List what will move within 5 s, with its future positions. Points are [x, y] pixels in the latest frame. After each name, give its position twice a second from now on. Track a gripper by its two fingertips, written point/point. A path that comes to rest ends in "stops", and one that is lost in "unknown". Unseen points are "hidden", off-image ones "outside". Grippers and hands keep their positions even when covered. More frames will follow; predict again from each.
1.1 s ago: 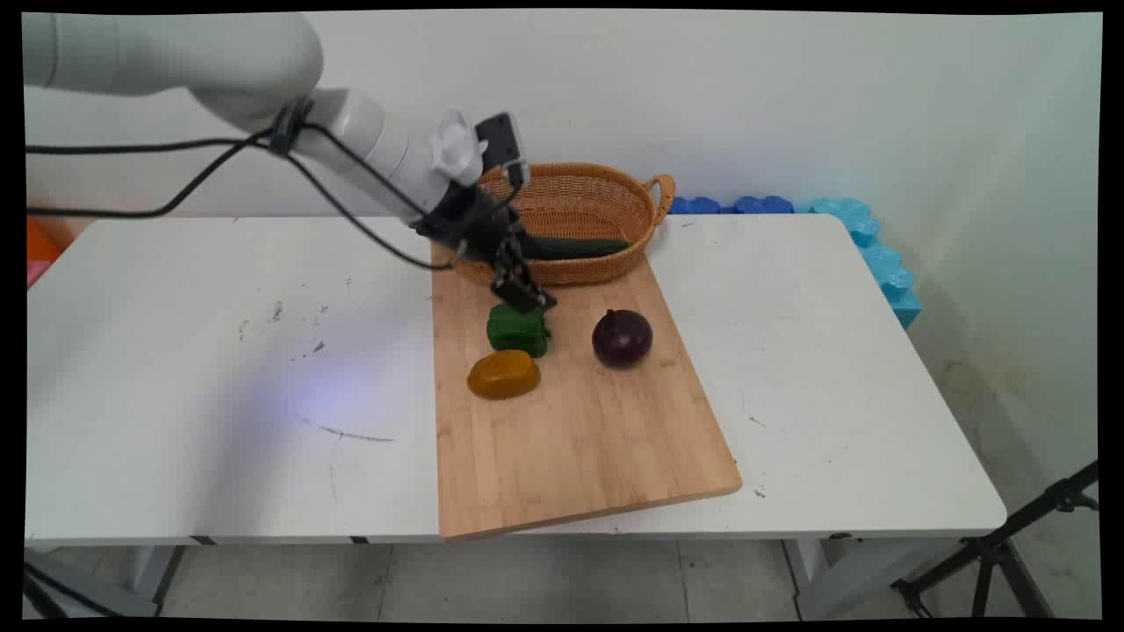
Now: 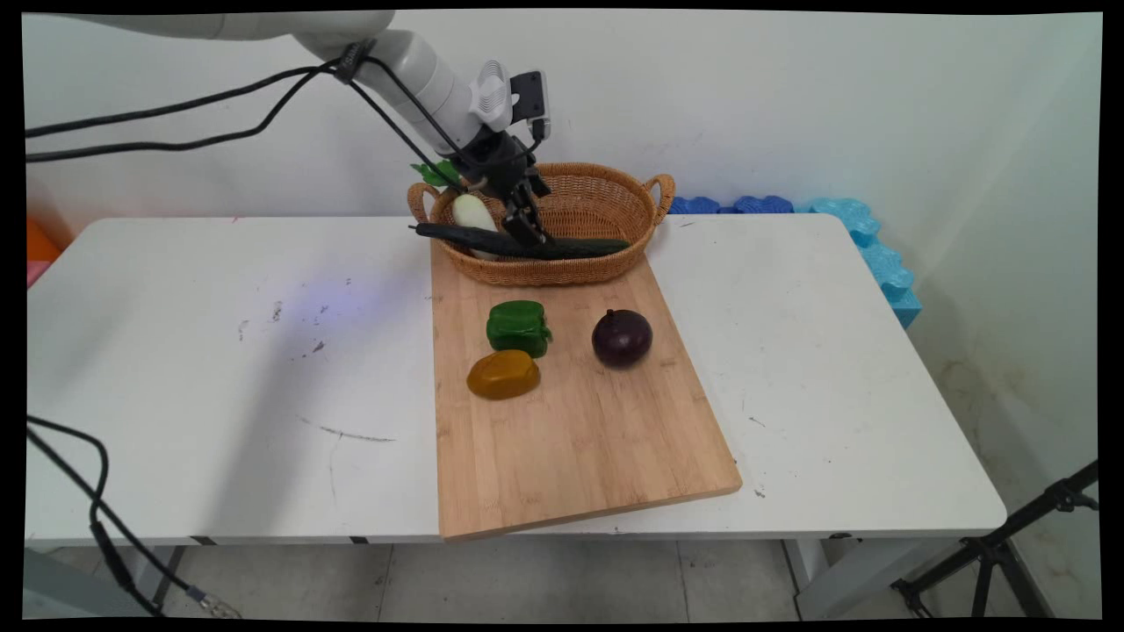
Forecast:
long dark green cucumber: [525, 246] [525, 246] [525, 246] [525, 242] [525, 235] [525, 229] [520, 233] [511, 243] [503, 254] [510, 298] [523, 355]
robot gripper: [530, 248]/[546, 239] [522, 254]/[539, 245] [515, 260]/[530, 250] [514, 257]/[528, 246] [517, 248]/[529, 238] [519, 240]/[530, 229] [513, 245]/[525, 232] [504, 256]/[517, 241] [494, 267]/[510, 250] [504, 312]/[518, 294] [520, 370]/[533, 351]

